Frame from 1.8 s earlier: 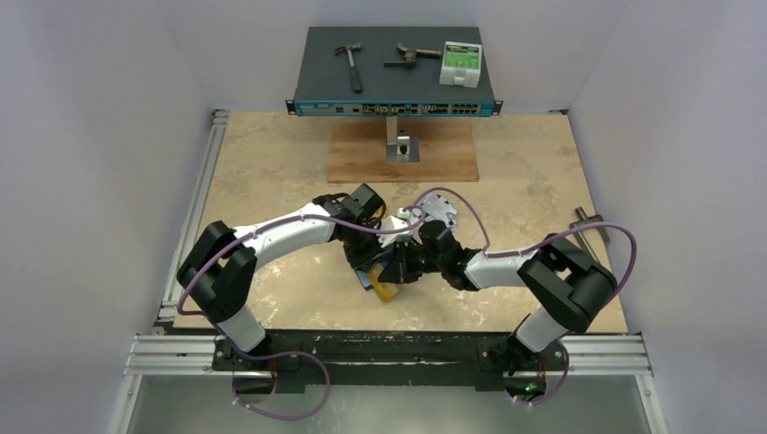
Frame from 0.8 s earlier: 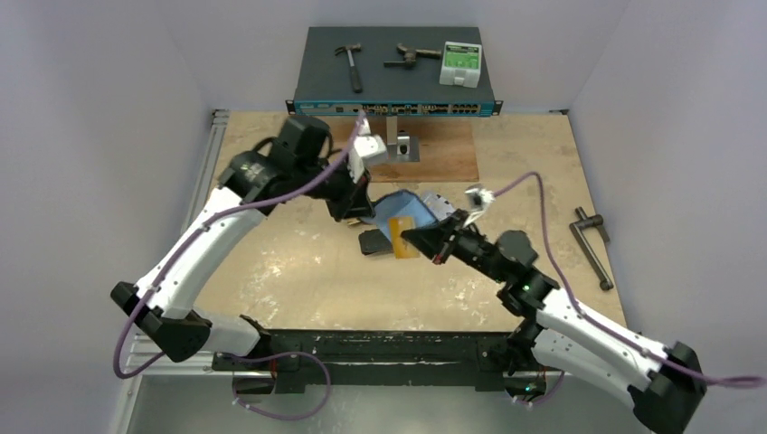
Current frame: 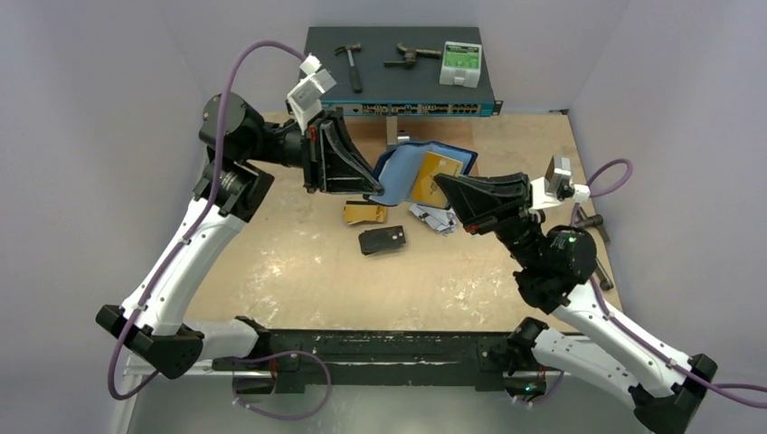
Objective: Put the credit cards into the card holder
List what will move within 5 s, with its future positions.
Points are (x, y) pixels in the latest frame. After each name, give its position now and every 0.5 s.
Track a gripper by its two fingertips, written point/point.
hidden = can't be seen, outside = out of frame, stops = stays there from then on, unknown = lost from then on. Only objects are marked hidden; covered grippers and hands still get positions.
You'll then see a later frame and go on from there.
blue card holder: (421, 174) (410, 181) (407, 183) (405, 181) (404, 179) (400, 179) (394, 182) (390, 185) (387, 189) (384, 198) (381, 257)
gold credit card: (436, 180) (442, 175) (441, 175) (432, 177) (421, 179) (414, 182) (409, 186) (404, 190) (399, 195) (405, 204) (405, 209)
robot's left gripper: (384, 186)/(383, 188) (374, 195)/(373, 197) (374, 196)/(373, 198) (374, 196)/(373, 198) (371, 193)/(370, 195) (370, 194)/(369, 196) (367, 196)/(366, 198) (364, 200)/(363, 202) (360, 208)/(359, 210) (356, 206)/(355, 209) (351, 207)/(350, 212)
robot's right gripper: (438, 172)/(439, 170) (439, 165)/(438, 163) (448, 169)/(447, 167) (431, 168)/(430, 166) (419, 172)/(418, 170) (416, 179)/(415, 177) (408, 179)/(407, 177) (406, 183)/(404, 181) (400, 189)/(399, 187) (401, 200)/(400, 197) (407, 203)/(406, 199)

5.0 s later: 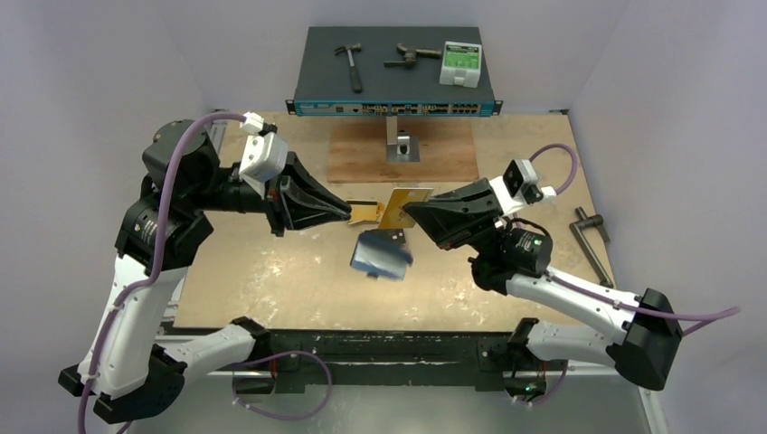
blue card holder: (381, 257) (368, 263) (361, 268) (361, 271) (362, 275) stops
gold credit card: (405, 209) (412, 214) (419, 217) (427, 213) (433, 207) (433, 207) (431, 209) (431, 209) (431, 209) (431, 210) (424, 213)
robot's left gripper: (350, 208)/(350, 213) (354, 244)/(353, 254) (343, 274)/(324, 309) (361, 244)/(347, 277) (360, 251)/(343, 282) (360, 251)/(343, 281) (359, 257)/(340, 287) (360, 253)/(342, 283) (361, 250)/(344, 279) stops
robot's right gripper: (409, 203)/(408, 200) (418, 198)/(418, 195) (419, 216)/(420, 215) (426, 208)/(427, 207) (434, 201)/(435, 200) (434, 202)/(435, 201) (433, 203)/(434, 202) (433, 202)/(434, 201) (433, 203)/(433, 201) (433, 203)/(434, 203) (423, 204)/(424, 204)

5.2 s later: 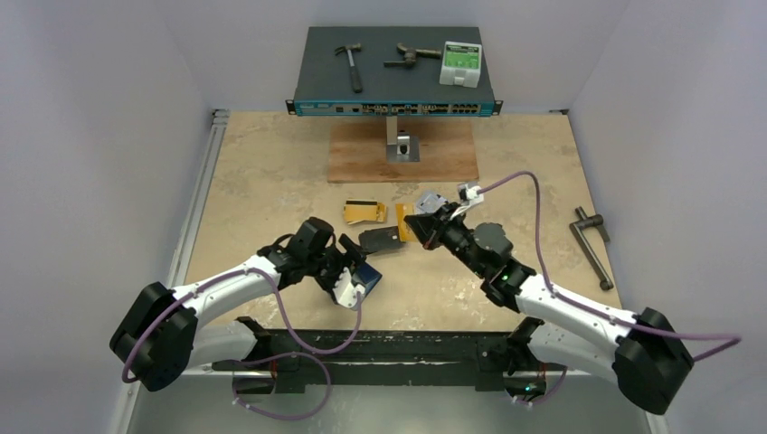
blue card holder: (363, 279) (365, 276) (367, 274) (367, 271) (365, 274) (367, 274) (373, 236) (385, 178) (386, 177) (386, 183) (386, 186)
gold credit card: (406, 223) (395, 236) (389, 246) (387, 253) (383, 251) (383, 241) (408, 213) (400, 208) (400, 199) (399, 193) (396, 190)
robot's left gripper: (362, 250)/(347, 275) (364, 249)/(352, 269) (370, 251)/(361, 266) (369, 251)/(359, 266) (369, 260)/(366, 263) (366, 256)/(365, 257) (358, 244)/(359, 245) (368, 164)/(368, 165) (362, 182)/(362, 184) (364, 185)/(364, 187) (364, 189)/(364, 194)
robot's right gripper: (406, 216)/(408, 216) (391, 236)/(393, 235) (387, 238)/(388, 237) (384, 249)/(385, 249) (378, 247)/(379, 246) (381, 237)/(382, 237) (417, 202)/(418, 201) (392, 205)/(393, 204) (403, 191)/(404, 189) (406, 185)/(406, 183) (398, 184)/(398, 182)

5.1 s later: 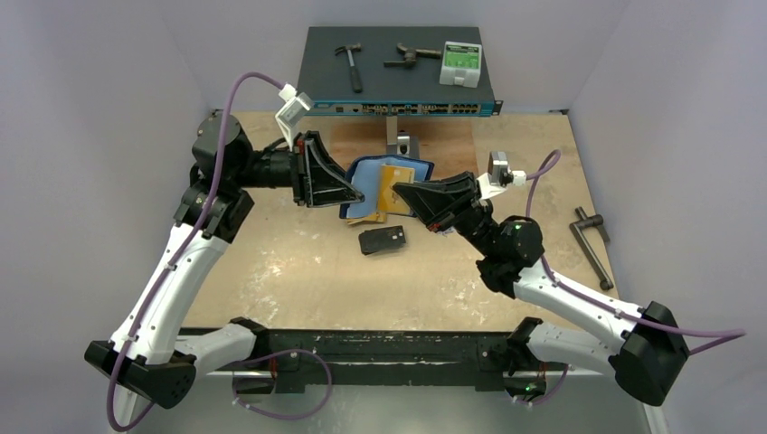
blue card holder: (386, 187) (389, 186) (390, 185) (387, 182) (386, 180) (384, 178) (383, 177) (380, 179) (379, 180) (382, 177) (387, 228)
gold credit card: (395, 189) (399, 188) (404, 185) (405, 177) (405, 172) (401, 169) (403, 163) (395, 166) (391, 170) (388, 192) (402, 206)
robot's left gripper: (365, 190)/(364, 195) (364, 191)/(364, 192) (363, 190)/(363, 191) (362, 189)/(362, 190) (362, 187)/(362, 188) (361, 185)/(360, 186) (359, 186)/(359, 187) (357, 187)/(357, 188) (356, 186)/(356, 187) (355, 185)/(355, 186) (366, 230)/(366, 230)
robot's right gripper: (396, 183)/(397, 182) (396, 184)/(396, 182) (412, 177)/(413, 175) (406, 169)/(405, 167) (410, 163)/(410, 162) (403, 160)/(402, 159) (406, 155)/(406, 154) (397, 159)/(396, 157) (393, 163)/(392, 161) (391, 185)/(390, 183) (401, 200)/(402, 198)

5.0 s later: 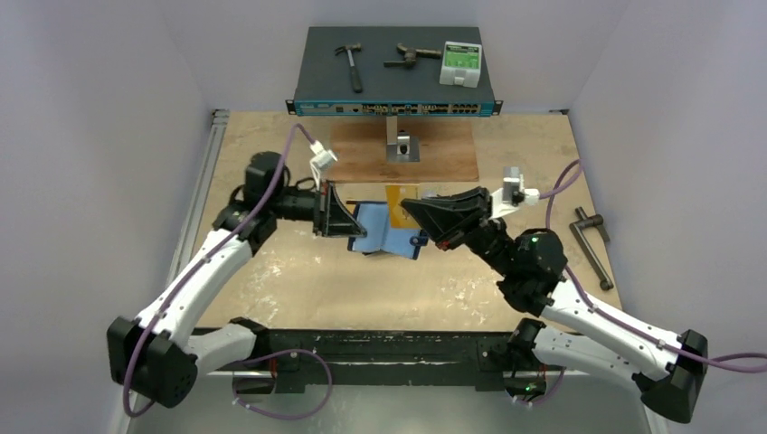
blue card holder: (387, 229) (391, 273) (387, 283) (382, 284) (364, 274) (366, 276) (367, 278) (366, 276) (366, 276) (356, 275) (348, 273)
gold credit card: (403, 206) (393, 268) (400, 296) (390, 277) (382, 276) (376, 272) (374, 271) (377, 279) (379, 286) (360, 284) (349, 280)
robot's left gripper: (367, 231)/(367, 232) (382, 272)/(382, 272) (369, 279)/(377, 283) (364, 272)/(380, 282) (345, 243)/(352, 272) (348, 247)/(355, 272) (349, 271)/(347, 294) (367, 300)/(357, 323) (341, 258)/(342, 289) (324, 250)/(332, 279) (315, 245)/(325, 271)
robot's right gripper: (400, 200)/(401, 198) (393, 275)/(394, 274) (397, 291)/(399, 290) (376, 267)/(377, 267) (378, 273)/(379, 273) (371, 263)/(372, 263) (365, 265)/(366, 265) (377, 270)/(378, 269) (368, 281)/(369, 281) (347, 275)/(348, 274) (340, 277)/(341, 277)

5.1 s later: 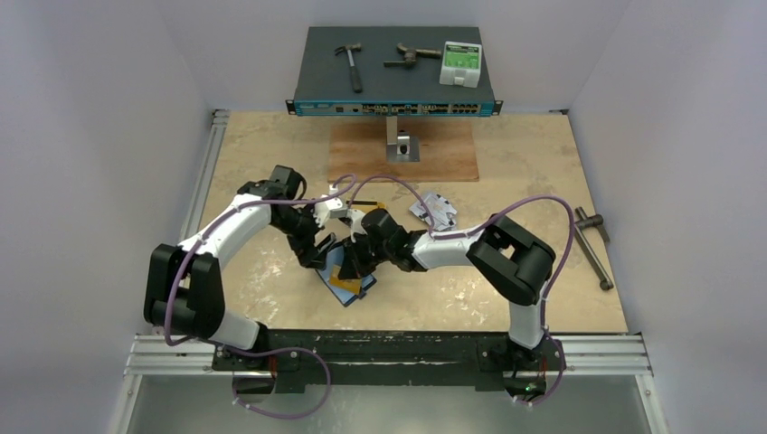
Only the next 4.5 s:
blue card holder: (345, 272) (344, 274) (343, 276) (341, 284) (341, 288) (343, 287) (346, 281) (349, 275) stops
gold credit card: (345, 279) (347, 279) (349, 279) (349, 286) (352, 288) (357, 287) (359, 281) (360, 276) stops
robot's left gripper: (315, 243)/(326, 268) (328, 243)/(330, 247) (331, 251)/(331, 252) (325, 265)/(325, 266) (324, 267)/(326, 274) (310, 254)/(314, 269) (323, 243)/(304, 277) (336, 253)/(314, 283) (328, 279)/(326, 281) (330, 307)/(329, 308)
robot's right gripper: (340, 277)/(341, 276) (338, 278)/(339, 277) (342, 276)/(343, 275) (344, 281)/(345, 280) (346, 287)/(348, 286) (351, 285)/(351, 283) (355, 272)/(356, 271) stops

